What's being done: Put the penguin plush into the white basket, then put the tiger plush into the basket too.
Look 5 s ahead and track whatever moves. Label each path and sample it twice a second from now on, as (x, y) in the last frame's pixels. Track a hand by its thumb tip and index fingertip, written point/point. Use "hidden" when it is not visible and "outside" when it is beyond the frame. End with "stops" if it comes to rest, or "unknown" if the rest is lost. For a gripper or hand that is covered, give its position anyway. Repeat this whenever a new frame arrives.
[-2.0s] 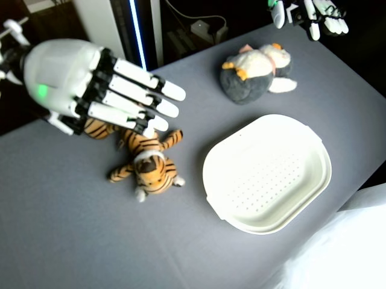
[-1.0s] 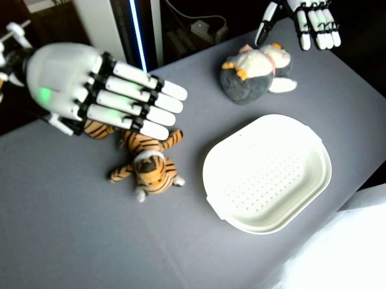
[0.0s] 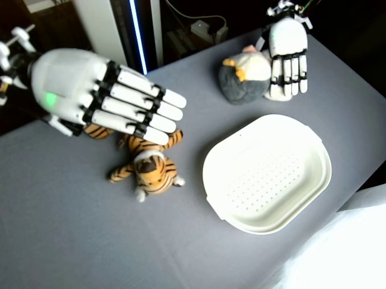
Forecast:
grey and white penguin plush: (256, 73) (270, 70) (284, 67) (296, 74) (307, 99) (314, 113) (307, 122) (307, 130) (312, 136) stops
left robot hand: (142, 85)/(184, 104) (141, 85)/(184, 105) (139, 86)/(183, 106) (138, 86)/(182, 108) (138, 86)/(182, 107) (138, 86)/(183, 108) (138, 86)/(182, 107) (139, 87)/(181, 108) (142, 90)/(179, 111) (136, 98)/(176, 113) (138, 108)/(174, 116)
right robot hand: (255, 58)/(274, 98) (272, 60)/(293, 91) (288, 62)/(312, 83) (302, 69)/(328, 87) (315, 88)/(340, 112) (322, 101)/(347, 127) (308, 107)/(329, 139) (301, 111)/(321, 148) (293, 113)/(317, 141) (274, 85)/(318, 101) (258, 58)/(305, 53)

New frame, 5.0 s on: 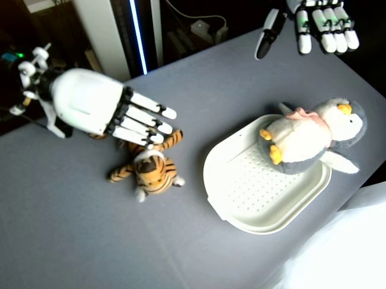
striped tiger plush: (139, 150) (139, 150) (138, 150) (137, 151) (152, 163) (217, 178) (292, 185) (292, 198) (291, 204) stops
left robot hand: (138, 108)/(174, 116) (132, 119)/(165, 126) (133, 126)/(166, 134) (136, 133)/(160, 135) (152, 137)/(180, 130) (214, 138)/(243, 120) (289, 137)/(323, 110) (278, 127)/(315, 119) (256, 113)/(300, 116) (187, 69)/(245, 67) (151, 68)/(188, 91)
right robot hand: (258, 58)/(305, 53) (256, 60)/(297, 57) (255, 60)/(296, 57) (256, 60)/(296, 57) (256, 61)/(294, 57) (255, 60)/(294, 57) (256, 61)/(295, 57) (255, 61)/(295, 57) (258, 61)/(296, 57) (265, 54)/(316, 38) (267, 40)/(340, 19)

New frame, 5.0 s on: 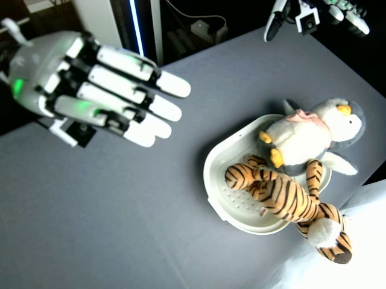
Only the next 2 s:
left robot hand: (151, 68)/(188, 91) (151, 57)/(198, 73) (151, 45)/(207, 56) (158, 26)/(212, 22) (163, 15)/(215, 2)
right robot hand: (267, 40)/(340, 19) (274, 33)/(342, 17) (280, 26)/(344, 15) outside outside

